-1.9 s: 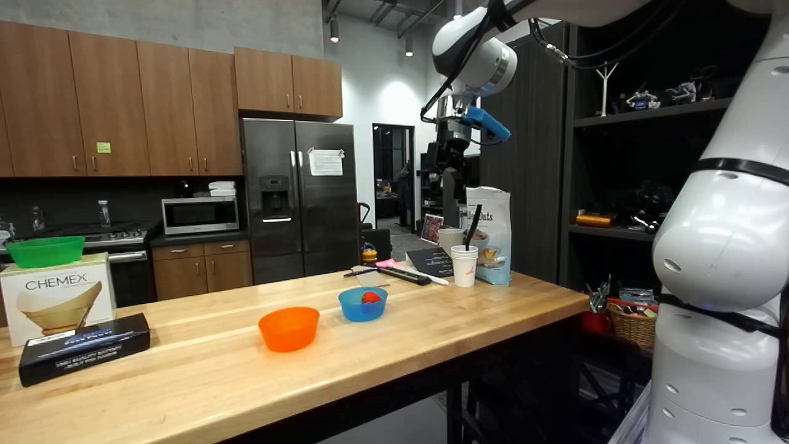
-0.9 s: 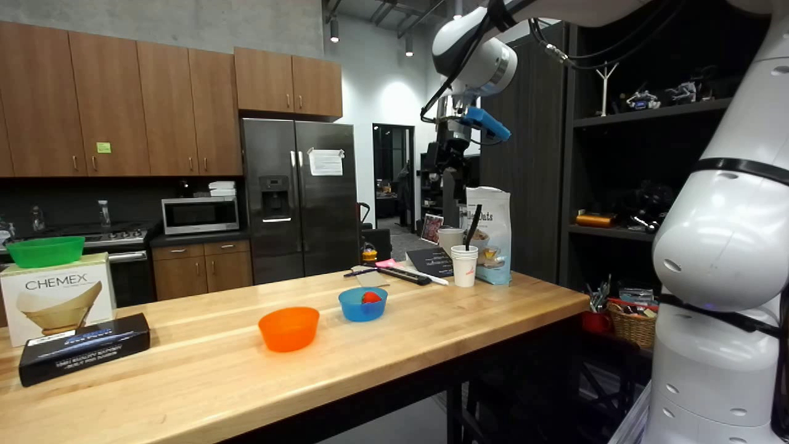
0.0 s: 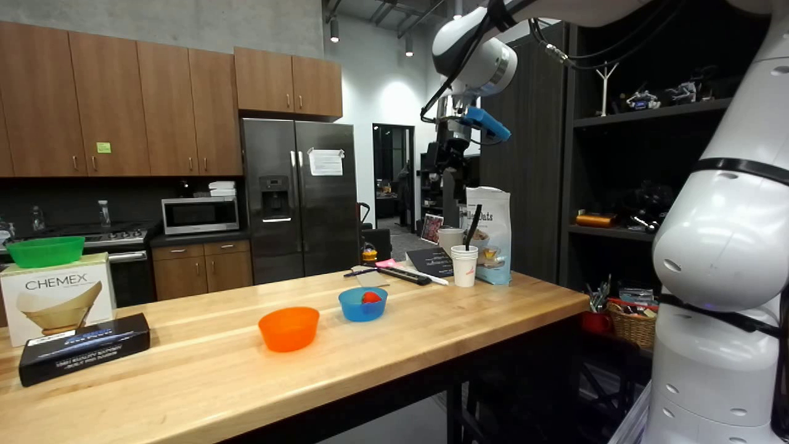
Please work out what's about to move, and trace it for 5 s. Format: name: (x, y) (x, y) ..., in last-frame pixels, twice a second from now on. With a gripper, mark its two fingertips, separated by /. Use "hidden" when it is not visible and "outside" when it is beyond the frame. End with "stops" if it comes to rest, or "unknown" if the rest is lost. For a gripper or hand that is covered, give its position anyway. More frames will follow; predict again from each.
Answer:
gripper: (456, 202)/(435, 196) (456, 202)/(435, 196) (456, 202)/(435, 196) (439, 201)/(421, 197) (421, 198)/(408, 193) (420, 201)/(413, 191) (418, 213)/(412, 201) (411, 224)/(406, 213) (408, 219)/(405, 214) (396, 202)/(392, 201) (392, 208)/(389, 206)

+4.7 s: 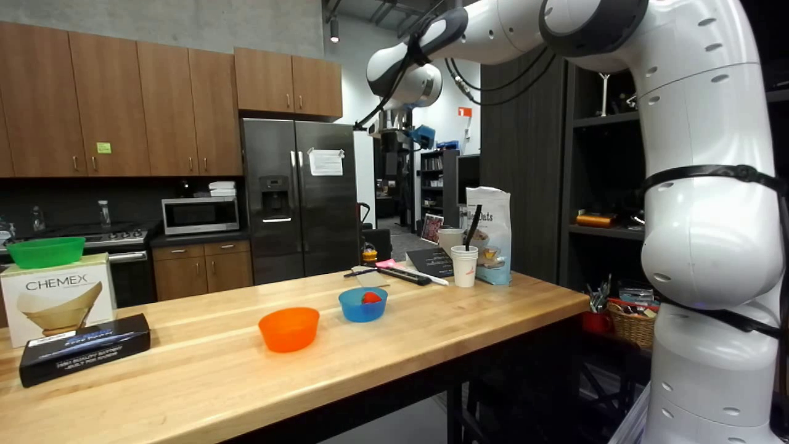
gripper: (396, 200)/(392, 199) (389, 220)/(388, 218) (377, 224)/(380, 220) (370, 224)/(379, 214) (367, 235)/(378, 225) (377, 246)/(388, 238) (380, 235)/(390, 230) (380, 239)/(390, 234) (371, 254)/(386, 248) (368, 253)/(390, 244) (360, 258)/(385, 248)

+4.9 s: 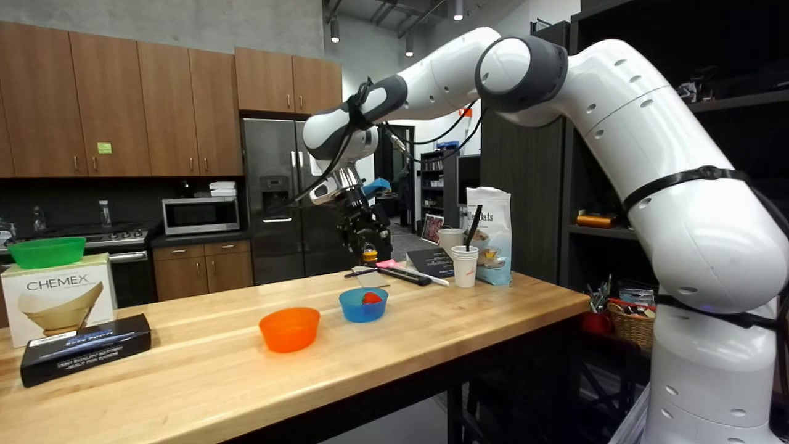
gripper: (362, 259)/(386, 249) (358, 258)/(384, 247) (344, 266)/(370, 258) (341, 271)/(367, 263) (340, 273)/(368, 265) (346, 272)/(375, 264) (355, 276)/(385, 265) (354, 268)/(383, 258) (343, 261)/(370, 254) (333, 270)/(363, 261) (329, 280)/(360, 268)

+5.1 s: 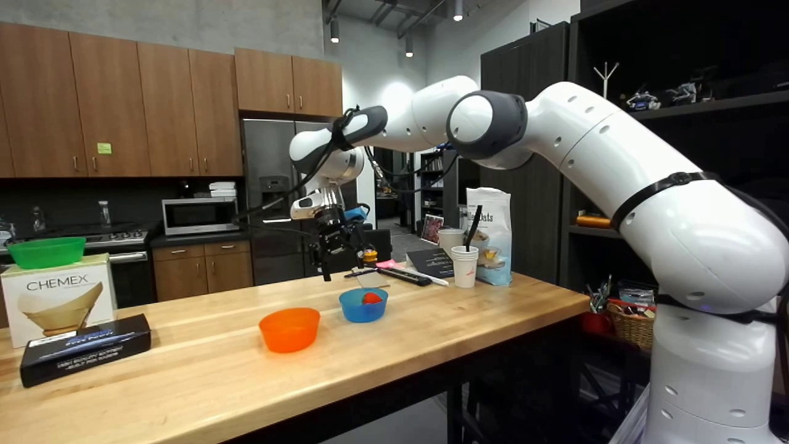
gripper: (329, 281)/(360, 269) (334, 290)/(366, 277) (344, 290)/(375, 277) (347, 285)/(378, 272) (348, 283)/(378, 269) (347, 284)/(378, 270) (348, 289)/(378, 274) (344, 287)/(374, 272) (343, 286)/(372, 272) (335, 295)/(367, 281) (327, 303)/(361, 289)

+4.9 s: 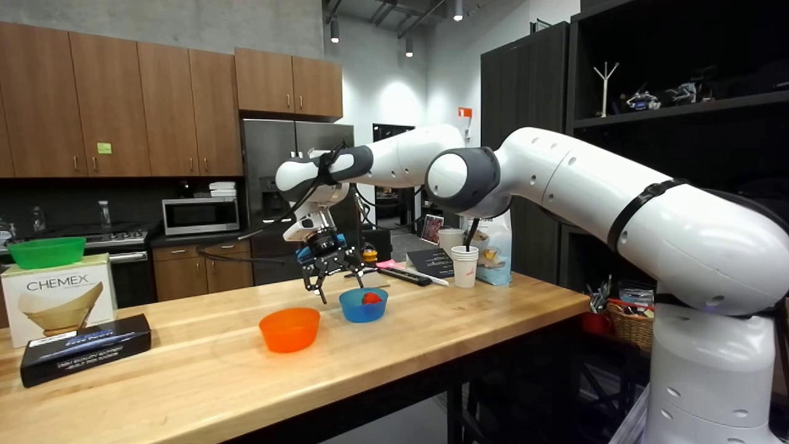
blue plastic bowl: (364, 305) (364, 305) (364, 305) (363, 304) (363, 298) (365, 288) (358, 282) (345, 275) (336, 271) (328, 268) (334, 260)
red toy strawberry: (371, 300) (371, 300) (371, 300) (371, 299) (370, 293) (369, 283) (365, 280) (354, 276) (344, 271) (337, 268) (343, 261)
gripper: (328, 303)/(361, 288) (327, 308)/(361, 293) (326, 317)/(360, 300) (336, 317)/(352, 309) (344, 308)/(345, 307) (345, 296)/(347, 296) (338, 287)/(340, 287) (329, 281)/(330, 281) (307, 282)/(309, 281) (307, 274)/(309, 274) (316, 267)/(318, 266)

